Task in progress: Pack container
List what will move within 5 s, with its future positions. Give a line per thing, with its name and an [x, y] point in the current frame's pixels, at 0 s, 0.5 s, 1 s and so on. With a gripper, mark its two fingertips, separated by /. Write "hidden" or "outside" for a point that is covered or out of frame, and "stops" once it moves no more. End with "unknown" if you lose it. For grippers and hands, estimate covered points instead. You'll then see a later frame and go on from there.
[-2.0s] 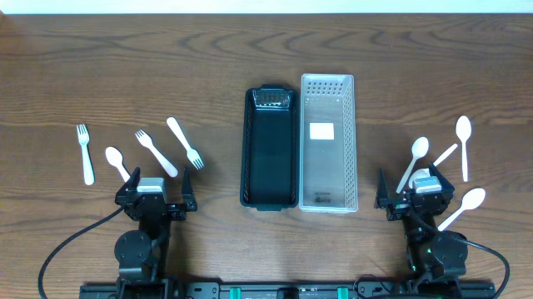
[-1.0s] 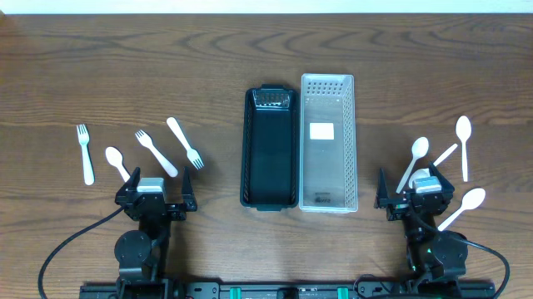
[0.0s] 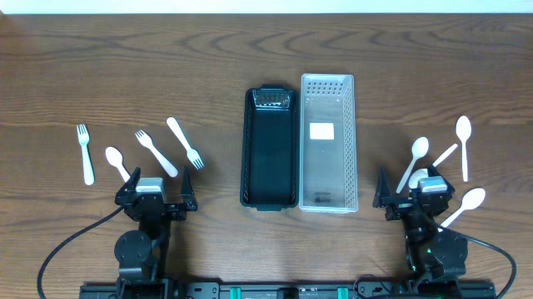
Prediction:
white plastic spoon: [414, 162] [414, 162] [414, 162] [414, 162] [413, 162] [411, 162] [409, 163] [407, 162] [406, 161] [387, 145] [337, 136]
robot's left gripper: [141, 169]/[185, 169] [134, 177]/[181, 174] [135, 179]/[181, 174] stops
robot's right gripper: [380, 168]/[426, 164] [419, 155]/[466, 166] [425, 138]/[470, 152] [408, 141]/[448, 154] [392, 149]/[430, 159] [390, 148]/[427, 159] [395, 152]/[418, 159] [404, 156]/[410, 158] [407, 157]/[408, 157] [387, 112]/[388, 112] [325, 116]/[326, 116]

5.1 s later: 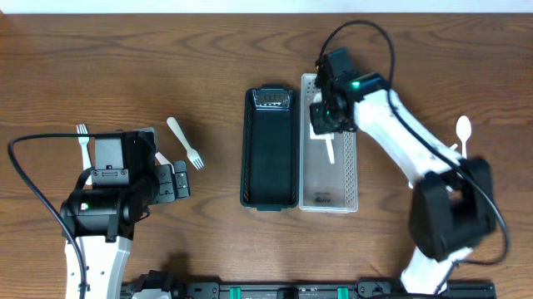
white plastic spoon: [431, 169] [431, 169] [431, 169] [431, 169] [431, 169] [425, 161] [418, 152] [370, 100] [345, 125] [338, 142] [338, 143]
robot's right gripper: [325, 125]/[325, 125] [325, 120]/[349, 119] [444, 112]/[481, 139] [417, 157]/[450, 181] [417, 159]/[448, 182] [428, 167]/[436, 173] [424, 168]/[425, 169] [367, 92]/[367, 92] [330, 129]/[335, 129] [343, 100]/[365, 100] [447, 100]/[493, 111]

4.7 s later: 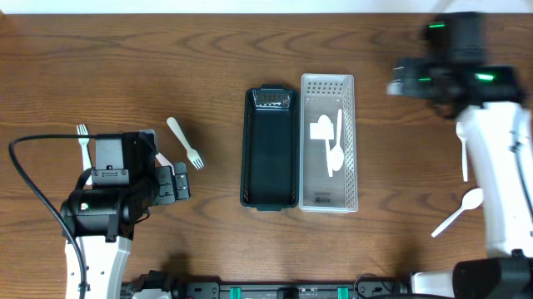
white plastic spoon: [464, 145] [464, 145] [464, 145] [464, 145] [456, 145] [450, 143] [384, 107] [336, 104] [316, 133] [311, 134] [311, 134]
robot's right gripper: [406, 75]/[446, 82] [444, 124]/[486, 134] [440, 139]/[478, 151] [438, 139]/[474, 151] [450, 144]/[459, 147] [450, 143]/[450, 144] [399, 83]/[400, 83] [326, 115]/[326, 115] [324, 121]/[339, 121] [482, 104]/[522, 137] [463, 167]/[492, 201]

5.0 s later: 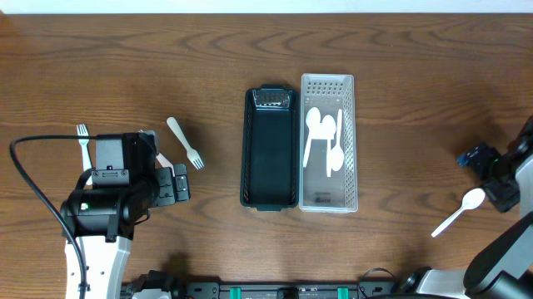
white plastic spoon: [461, 210] [461, 210] [457, 208] [449, 198] [395, 132] [344, 120] [320, 147] [315, 156] stops
robot's left gripper: [138, 184]/[183, 178] [138, 183]/[183, 178] [138, 184]/[183, 179] [138, 184]/[183, 179] [138, 184]/[183, 179] [138, 183]/[183, 178] [138, 184]/[183, 179] [133, 159]/[180, 149] [157, 150]/[193, 131] [176, 158]/[209, 141] [179, 165]/[212, 149]
robot's right gripper: [463, 167]/[492, 201] [444, 188]/[469, 220] [456, 201]/[463, 209] [454, 199]/[454, 199] [410, 102]/[410, 103] [327, 129]/[327, 129] [324, 132]/[341, 130] [415, 85]/[468, 91] [426, 112]/[479, 122] stops

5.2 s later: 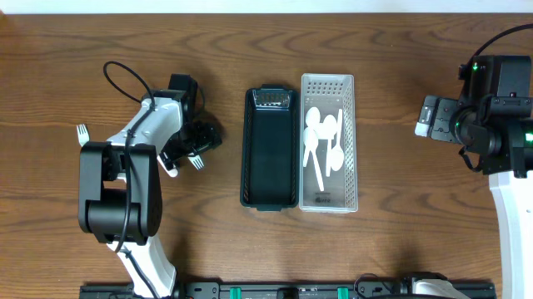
white plastic fork: [185, 143] [185, 143] [188, 141] [186, 135] hidden [268, 146] [272, 150] stops
robot's left gripper: [179, 165]/[212, 149] [190, 162]/[205, 154] [194, 160]/[201, 156] [193, 143]/[201, 140] [258, 143]/[267, 144] [253, 159]/[279, 163] [173, 111]/[215, 104] [123, 134]/[158, 113] [138, 150]/[168, 129] [139, 149]/[169, 128] [142, 148]/[168, 130]

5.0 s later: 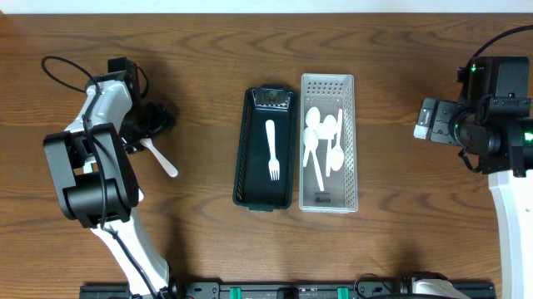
white plastic fork: [157, 153] [159, 151] [162, 146] [187, 135] [252, 150] [255, 166] stops
robot's left gripper: [142, 148]/[168, 130] [150, 143]/[159, 137] [151, 143]/[158, 138] [179, 115]/[188, 112] [257, 136]/[265, 136] [242, 132]/[268, 135] [98, 122]/[136, 100] [95, 176]/[124, 150] [106, 183]/[134, 158] [111, 181]/[133, 160] [120, 172]/[125, 168]
robot's right gripper: [424, 116]/[477, 126] [424, 116]/[478, 126] [424, 116]/[478, 126] [424, 116]/[478, 125] [424, 116]/[477, 125] [424, 116]/[477, 126] [423, 123]/[476, 132] [422, 127]/[476, 136] [422, 131]/[475, 140] stops

